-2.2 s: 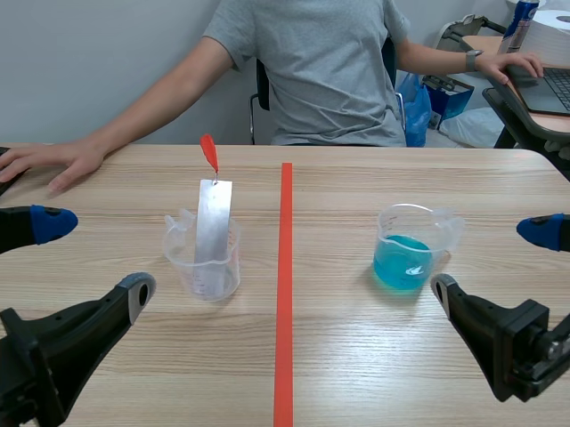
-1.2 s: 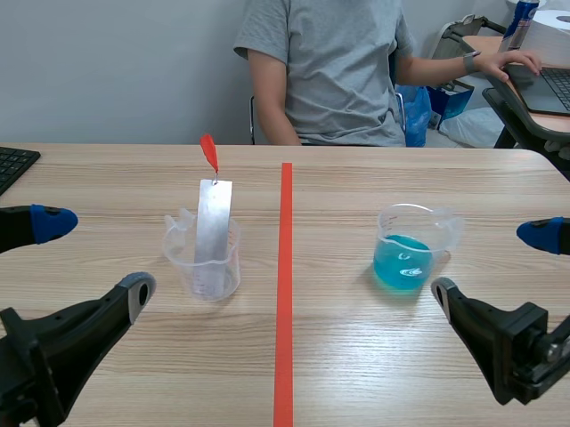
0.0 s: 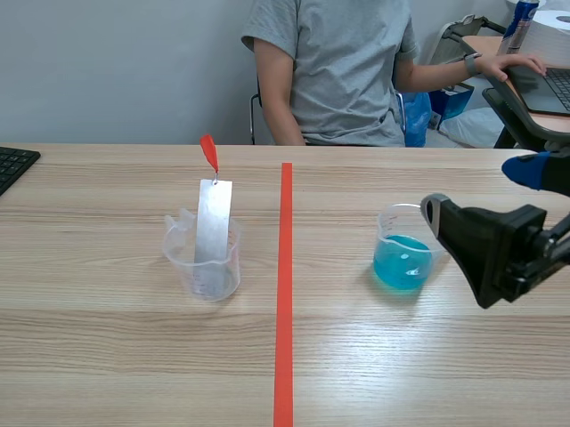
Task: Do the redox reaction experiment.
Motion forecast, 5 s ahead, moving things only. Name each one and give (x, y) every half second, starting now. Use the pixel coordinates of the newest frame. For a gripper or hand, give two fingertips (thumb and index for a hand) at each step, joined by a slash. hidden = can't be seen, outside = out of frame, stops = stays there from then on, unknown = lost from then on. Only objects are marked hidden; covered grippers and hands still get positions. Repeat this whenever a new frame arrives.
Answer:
metal strip with red tab: (212, 228) (212, 228) (212, 228) (212, 228) (212, 228) (211, 227) (211, 227) (206, 226) (198, 218) (190, 188) (186, 175)
hand on the right: (504, 79)/(542, 74) (504, 78)/(540, 75) (506, 78)/(541, 75) (507, 77)/(542, 75) (509, 77)/(542, 76) (506, 76)/(537, 77) (504, 75)/(532, 78) stops
robot's right gripper: (433, 199)/(507, 167) (388, 130)/(444, 121) (303, 124)/(352, 129) (226, 115)/(278, 126) (175, 132)/(232, 140) (180, 137)/(215, 139) (203, 140)/(212, 140) (202, 139)/(203, 139) (180, 137)/(182, 137) (167, 108)/(168, 108) (138, 89)/(140, 87)

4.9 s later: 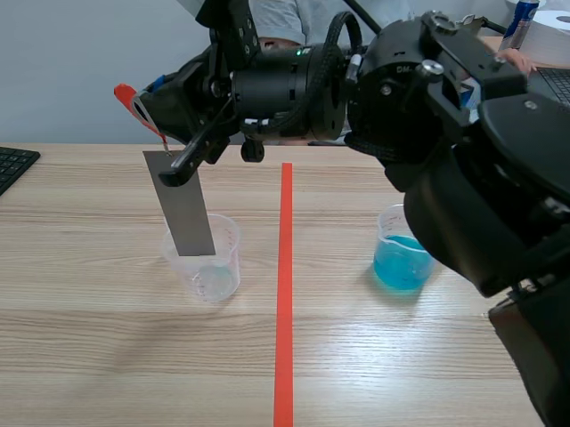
metal strip with red tab: (175, 187) (232, 125) (365, 125) (430, 117) (449, 122) (451, 124) stops
robot's left gripper: outside outside outside outside outside outside outside (40, 250)/(40, 250) (238, 185)/(238, 185) (304, 196)/(304, 196) (373, 182)/(373, 182)
robot's right gripper: (140, 103)/(142, 101) (202, 23)/(204, 20) (360, 19)/(362, 17) outside (470, 18)/(472, 17) stops

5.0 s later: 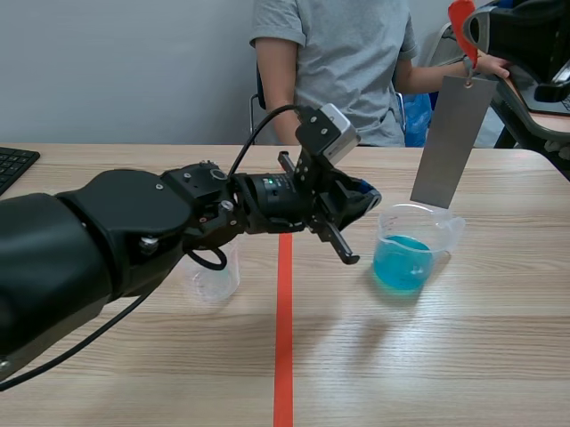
metal strip with red tab: (454, 124) (454, 124) (454, 124) (454, 124) (454, 124) (454, 124) (453, 131) (450, 142) (440, 176) (419, 219) (417, 218)
hand on the right: (508, 76)/(531, 79) (508, 75)/(531, 79) (507, 76)/(530, 79) (504, 76)/(530, 79) (505, 75)/(530, 79) (507, 75)/(530, 79) outside outside (506, 75)/(536, 68) stops
robot's left gripper: (373, 182)/(373, 182) (396, 180)/(396, 180) (395, 179)/(395, 179) (395, 179)/(395, 179) (352, 162)/(352, 162) (128, 195)/(128, 195) outside outside stops
robot's right gripper: (472, 21)/(474, 20) (472, 21)/(474, 20) (472, 21)/(474, 20) (472, 21)/(474, 20) (472, 21)/(474, 20) (472, 21)/(474, 20) (478, 31)/(479, 30) (467, 49)/(469, 48) (450, 98)/(452, 97) (426, 144)/(427, 143) (423, 144)/(424, 143)

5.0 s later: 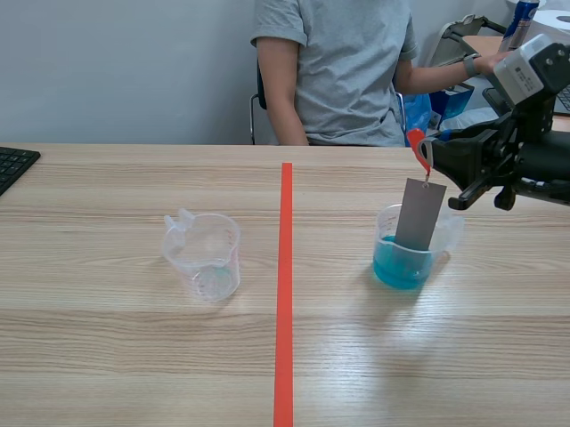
metal strip with red tab: (417, 218) (417, 218) (416, 217) (421, 192) (430, 153) (446, 115) (444, 114) (444, 117) stops
robot's left gripper: outside outside outside outside outside outside outside outside (19, 360)/(19, 360) (111, 213)/(111, 213) (245, 187)/(245, 187)
robot's right gripper: (423, 144)/(424, 143) (423, 144)/(424, 143) (423, 144)/(425, 143) (430, 111)/(431, 110) (443, 70)/(444, 69) (465, 13)/(467, 12) (462, 5)/(464, 4) (462, 8)/(463, 7) stops

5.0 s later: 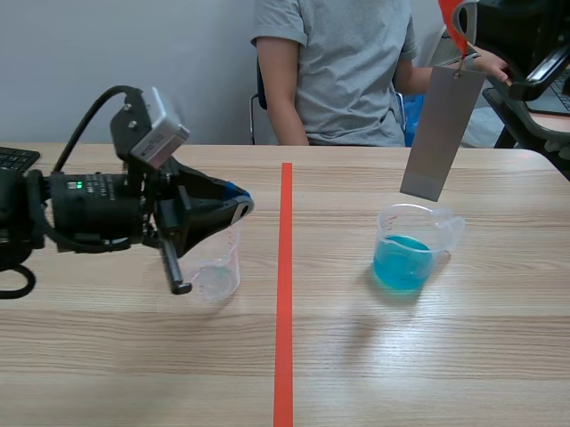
metal strip with red tab: (443, 119) (443, 119) (443, 119) (443, 119) (443, 119) (443, 119) (443, 119) (443, 119) (443, 119) (443, 119) (439, 153)
robot's left gripper: (245, 187)/(245, 187) (316, 171)/(316, 171) (352, 166)/(352, 166) (383, 179)/(383, 179) (389, 168)/(389, 168) (389, 168)/(389, 168) (389, 169)/(389, 169) (285, 170)/(285, 170) (42, 266)/(42, 266) outside outside
robot's right gripper: (461, 11)/(463, 9) (461, 11)/(463, 9) (461, 11)/(463, 9) (461, 11)/(463, 9) (461, 10)/(463, 9) (461, 10)/(463, 9) (461, 10)/(463, 9) (461, 10)/(463, 9) (461, 10)/(463, 9) (461, 11)/(463, 10) (446, 57)/(448, 55)

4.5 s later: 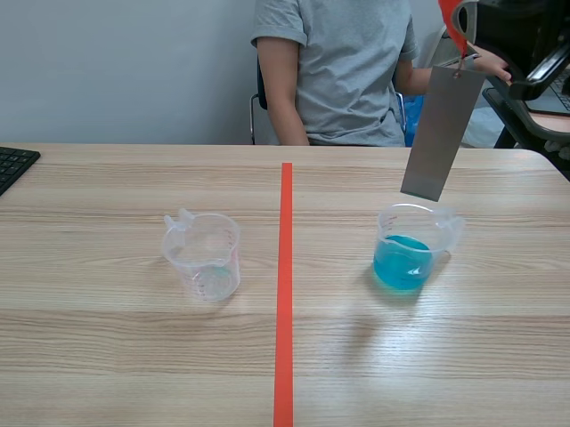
metal strip with red tab: (443, 119) (439, 153) (430, 193) (420, 222) (420, 222) (420, 222) (420, 219) (441, 164) (445, 135) (451, 110) (451, 110)
hand on the right: (509, 78)/(533, 74) (509, 74)/(535, 67) (509, 72)/(535, 63) outside outside outside outside outside (388, 85)/(377, 80) outside outside
robot's right gripper: (461, 11)/(463, 10) (446, 57)/(448, 55) (440, 116)/(442, 115) (423, 150)/(424, 149) (423, 149)/(424, 148) (423, 149)/(424, 148) (422, 144)/(423, 143) (448, 77)/(449, 76) (451, 36)/(452, 35) outside outside

